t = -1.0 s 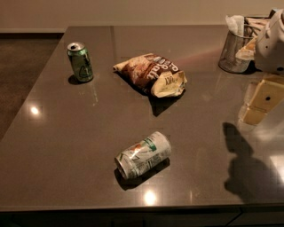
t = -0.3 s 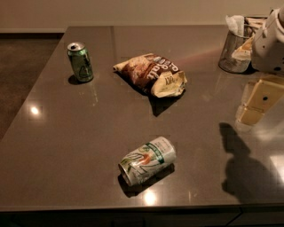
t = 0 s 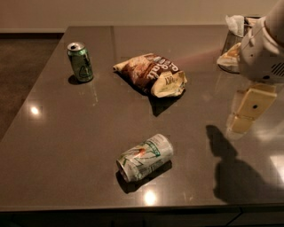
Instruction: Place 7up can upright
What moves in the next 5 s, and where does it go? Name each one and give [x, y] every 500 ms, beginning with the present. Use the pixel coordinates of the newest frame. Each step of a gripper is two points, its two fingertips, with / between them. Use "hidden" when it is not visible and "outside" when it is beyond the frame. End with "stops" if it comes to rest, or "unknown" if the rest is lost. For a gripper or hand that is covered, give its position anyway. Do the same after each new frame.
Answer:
white 7up can: [145, 158] [145, 158] [147, 160] [144, 157] [144, 157] [146, 157] [149, 152] [151, 145] [152, 134] [149, 129] [146, 128]
robot gripper: [231, 137]/[218, 62] [210, 165]/[182, 83] [185, 187]/[145, 104] [171, 200]/[123, 123] [160, 199]/[119, 135] [151, 189]/[123, 141] [147, 175]/[128, 137] [145, 161]/[133, 131] [145, 149]/[136, 119] [139, 139]/[135, 114] [135, 135]/[135, 111]

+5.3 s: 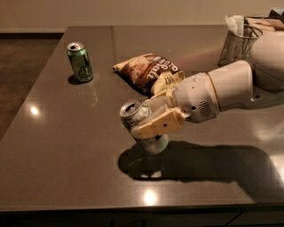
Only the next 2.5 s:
robot gripper: [133, 133]/[135, 110] [131, 131]/[138, 108] [131, 130]/[139, 109] [132, 137]/[144, 104] [133, 144]/[149, 99] [134, 149]/[152, 96]

